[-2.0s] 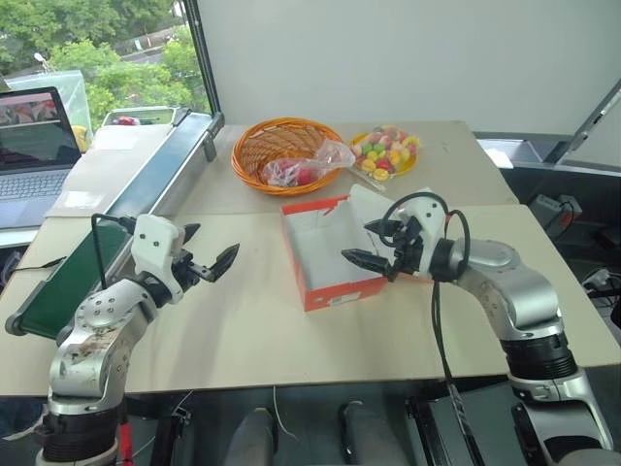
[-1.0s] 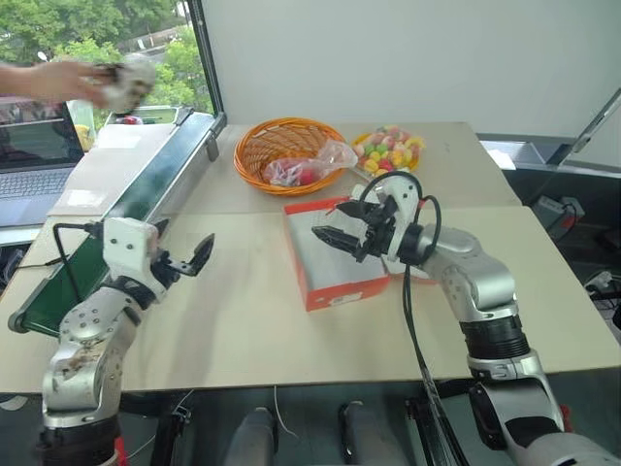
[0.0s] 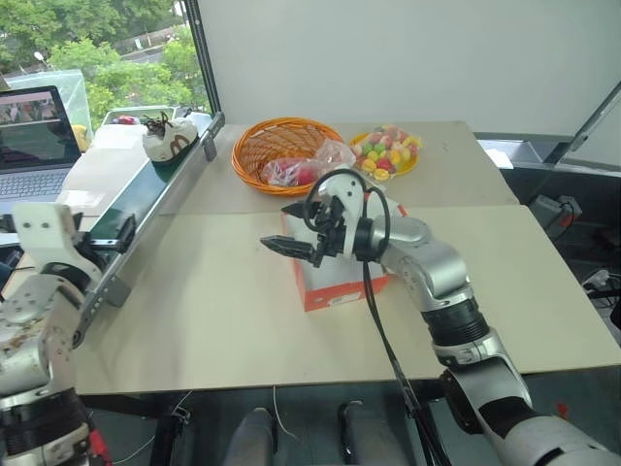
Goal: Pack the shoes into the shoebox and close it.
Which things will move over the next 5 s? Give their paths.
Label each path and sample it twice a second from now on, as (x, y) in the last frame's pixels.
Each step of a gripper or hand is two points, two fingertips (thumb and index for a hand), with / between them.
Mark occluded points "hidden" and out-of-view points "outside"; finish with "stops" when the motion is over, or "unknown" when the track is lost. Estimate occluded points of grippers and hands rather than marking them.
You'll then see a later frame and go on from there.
white shoe with brown laces: (170, 139) (146, 165) (119, 195) (87, 229) (139, 227) (243, 178) (302, 163) (309, 161) (341, 196) (350, 236) (361, 249)
red shoebox with hinged lid: (340, 249) (340, 249) (340, 249) (340, 249) (348, 250) (342, 250) (340, 249) (340, 249) (340, 249) (342, 249) (354, 254)
left gripper: (82, 213)/(134, 215) (37, 209)/(85, 213) (54, 247)/(94, 248) (60, 249)/(98, 252) (113, 236)/(140, 242) (215, 199)/(238, 203) (273, 192)/(294, 192) (278, 206)/(311, 210) (249, 214)/(277, 218) (250, 212)/(278, 215) (261, 218)/(288, 219)
right gripper: (260, 240)/(281, 209) (256, 242)/(278, 210) (263, 244)/(285, 213) (265, 244)/(287, 212) (265, 236)/(289, 208) (283, 180)/(310, 171) (296, 151)/(323, 153) (307, 148)/(329, 152) (335, 186)/(350, 187) (340, 225)/(355, 223) (352, 239)/(366, 231)

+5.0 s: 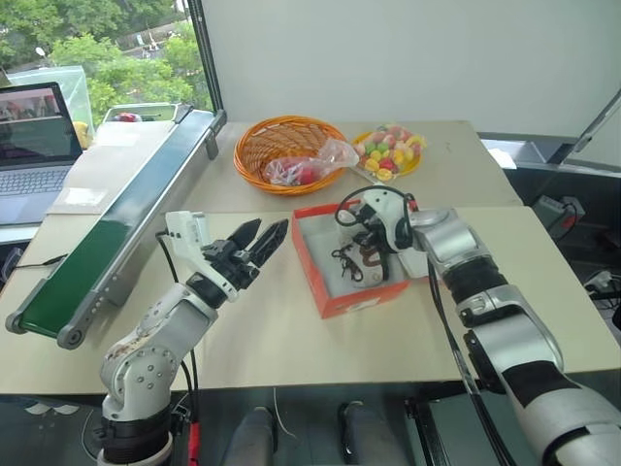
white shoe with brown laces: hidden hidden hidden hidden (74, 49) (190, 107) (177, 126) (157, 151) (131, 181) (103, 212) (95, 223)
left gripper: (261, 218)/(288, 219) (260, 217)/(288, 217) (212, 211)/(244, 217) (122, 213)/(168, 218) (104, 221)/(152, 227) (108, 217)/(155, 227) (122, 214)/(170, 220) (115, 193)/(152, 186) (102, 192)/(137, 191) (93, 196)/(126, 200) (91, 217)/(121, 223)
right gripper: (352, 239)/(366, 231) (341, 234)/(349, 210) (299, 212)/(320, 179) (295, 220)/(314, 189) (279, 234)/(297, 202) (276, 228)/(300, 201) (269, 224)/(296, 199) (269, 224)/(297, 199) (268, 224)/(296, 198) (272, 224)/(300, 198) (274, 226)/(302, 199)
human hand: outside outside outside outside (60, 39)/(66, 24) (184, 96)/(188, 81) outside outside outside outside outside

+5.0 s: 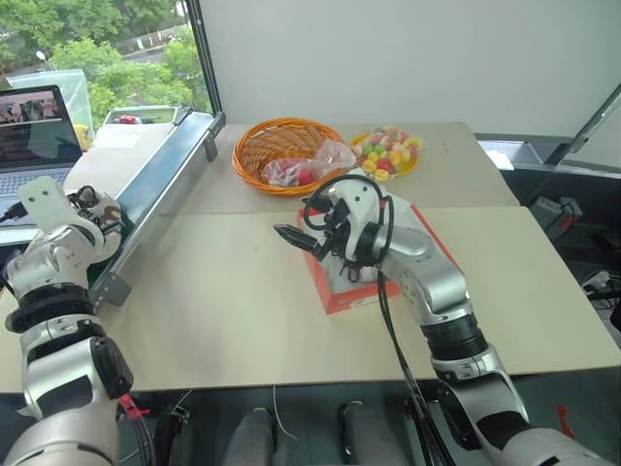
white shoe with brown laces: (95, 223) (166, 132) (233, 133) (264, 131) (290, 128) (306, 134) (308, 137) (329, 181) (354, 231) (347, 240) (341, 244)
left gripper: (91, 217)/(121, 223) (139, 124)/(165, 126) (217, 121)/(246, 133) (250, 119)/(278, 133) (276, 116)/(303, 132) (292, 121)/(318, 135) (290, 132)/(308, 139) (240, 177)/(260, 174) (206, 194)/(232, 188) (237, 191)/(263, 202) (268, 218)/(290, 239)
right gripper: (274, 226)/(302, 199) (270, 222)/(298, 198) (279, 178)/(309, 175) (287, 165)/(315, 167) (292, 157)/(320, 163) (297, 162)/(322, 166) (304, 167)/(324, 169) (330, 206)/(348, 204) (359, 249)/(375, 244) (349, 263)/(367, 256) (343, 266)/(362, 258)

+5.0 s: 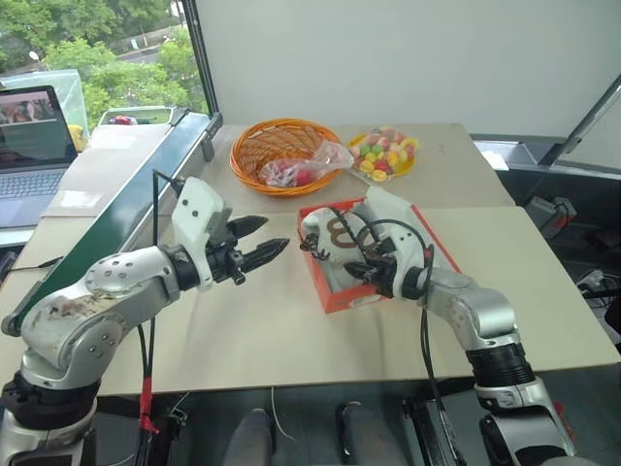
white shoe with brown laces: (365, 247) (371, 246) (378, 241) (377, 240) (372, 239) (369, 239) (369, 239) (369, 239) (373, 239) (378, 240) (369, 238)
white shoe with brown laces: (341, 244) (345, 247) (356, 251) (356, 251) (350, 250) (346, 250) (348, 250) (349, 252) (351, 253) (354, 253) (346, 252)
red shoebox with hinged lid: (358, 252) (366, 253) (374, 248) (374, 245) (369, 245) (367, 245) (367, 245) (367, 245) (371, 245) (376, 245) (367, 244)
left gripper: (268, 218)/(290, 239) (273, 224)/(295, 243) (282, 230)/(305, 249) (290, 229)/(312, 249) (284, 227)/(305, 248) (276, 227)/(297, 248) (273, 226)/(294, 248) (272, 225)/(294, 247) (279, 224)/(300, 247) (296, 231)/(311, 257) (303, 225)/(316, 254)
right gripper: (343, 266)/(362, 258) (350, 268)/(367, 258) (356, 268)/(377, 251) (367, 238)/(387, 227) (353, 233)/(366, 227) (336, 236)/(349, 229) (323, 233)/(335, 227) (324, 243)/(336, 236) (347, 236)/(359, 230) (428, 223)/(440, 220) (437, 281)/(449, 279)

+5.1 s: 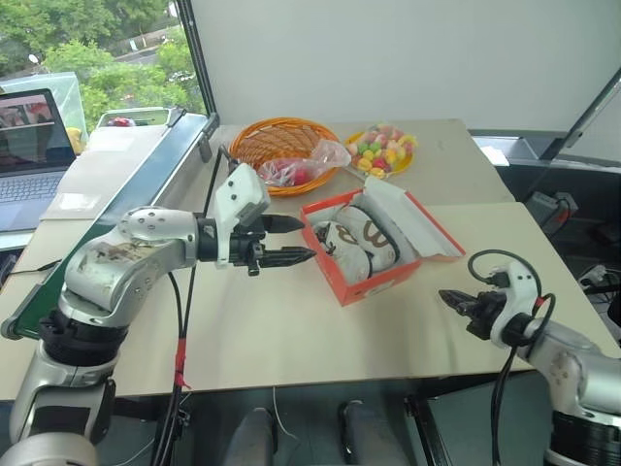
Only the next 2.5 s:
left gripper: (305, 224)/(316, 253) (296, 217)/(309, 246) (296, 216)/(309, 245) (299, 215)/(312, 243) (294, 209)/(310, 236) (287, 209)/(303, 234)
right gripper: (439, 292)/(451, 291) (427, 277)/(439, 276) (434, 246)/(445, 240) (355, 254)/(365, 249) (335, 236)/(345, 231) (329, 226)/(339, 213)

